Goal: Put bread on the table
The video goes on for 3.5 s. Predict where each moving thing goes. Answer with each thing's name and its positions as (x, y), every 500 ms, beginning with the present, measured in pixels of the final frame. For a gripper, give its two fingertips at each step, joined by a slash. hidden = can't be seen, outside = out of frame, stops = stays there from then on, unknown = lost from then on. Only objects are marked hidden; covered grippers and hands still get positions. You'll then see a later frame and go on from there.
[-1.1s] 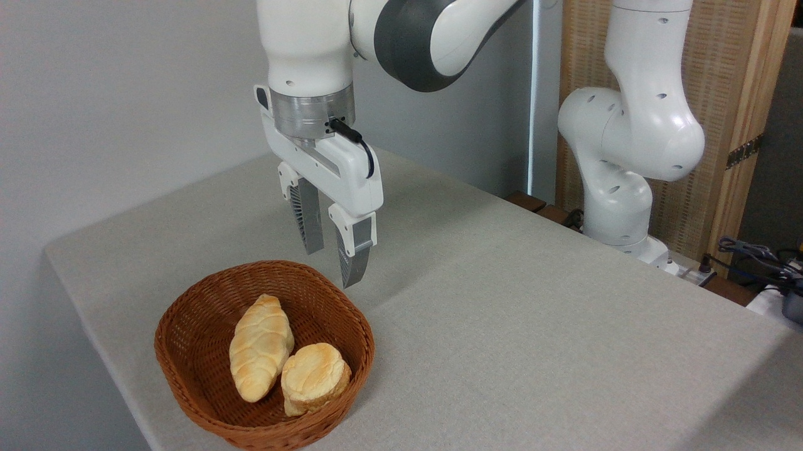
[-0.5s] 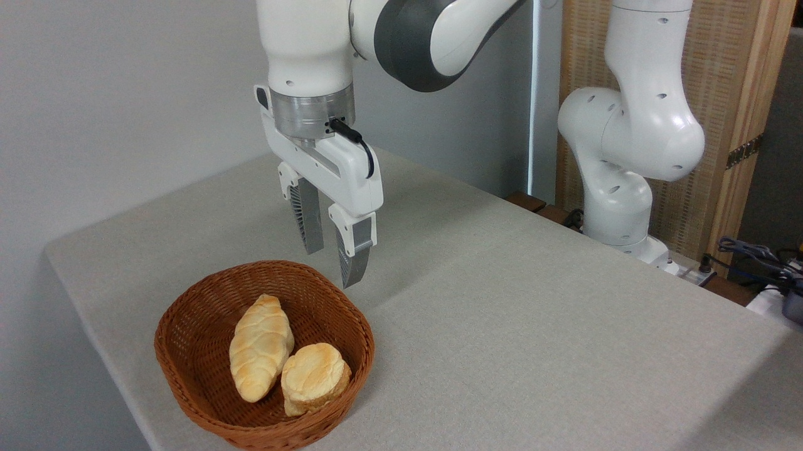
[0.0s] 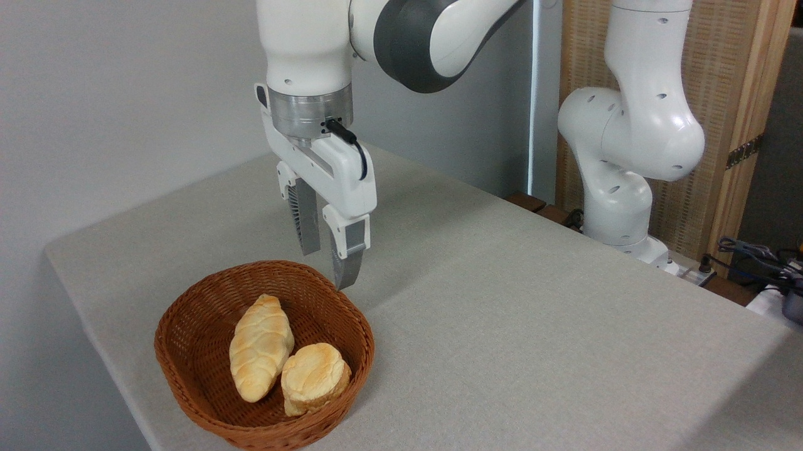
round bread roll: (315, 378) (314, 380) (313, 382) (311, 382) (311, 381) (306, 364) (345, 333) (395, 300)
robot gripper: (310, 253)/(343, 288) (312, 299)/(324, 339) (313, 344)/(306, 389) (314, 355)/(301, 402) (312, 363)/(303, 392) (304, 348)/(299, 372) (329, 315)/(332, 336) (363, 281)/(376, 297)

